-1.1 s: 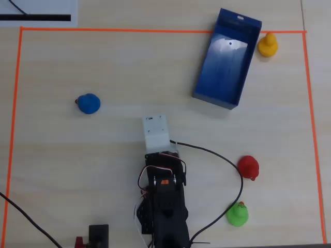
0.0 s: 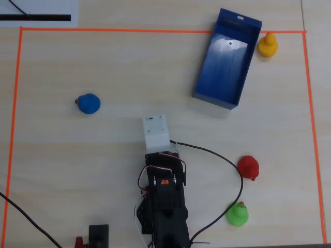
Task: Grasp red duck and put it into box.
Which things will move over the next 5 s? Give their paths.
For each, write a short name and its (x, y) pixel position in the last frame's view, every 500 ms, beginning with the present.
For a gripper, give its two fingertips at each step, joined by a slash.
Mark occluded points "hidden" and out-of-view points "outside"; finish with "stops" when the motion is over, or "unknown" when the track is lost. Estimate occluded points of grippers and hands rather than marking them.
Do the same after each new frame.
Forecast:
red rubber duck: (248, 167) (248, 167) (248, 167) (248, 167) (248, 167) (248, 167) (248, 167) (248, 167) (249, 168) (252, 170) (247, 154)
gripper: (161, 153)/(161, 153) (161, 153)/(161, 153) (164, 153)/(164, 153) (162, 153)/(162, 153) (172, 125)/(170, 124) (243, 86)/(230, 79) (286, 162)/(274, 143) (268, 176)/(256, 156) (262, 181)/(250, 162) (260, 182)/(255, 175) (261, 168)/(259, 163)

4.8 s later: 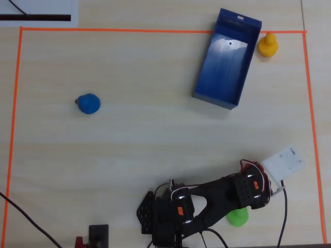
red rubber duck: (253, 172) (238, 128) (223, 84) (214, 49) (227, 51) (226, 57) hidden (225, 59) stops
gripper: (259, 182)/(256, 178) (264, 111)/(262, 107) (226, 55)/(223, 51) (223, 52)/(220, 49) (238, 53)/(234, 50) (236, 62)/(225, 54) (244, 44)/(244, 44) (181, 123)/(181, 123) (167, 150)/(167, 150) (162, 153)/(162, 153) (160, 154)/(159, 154)

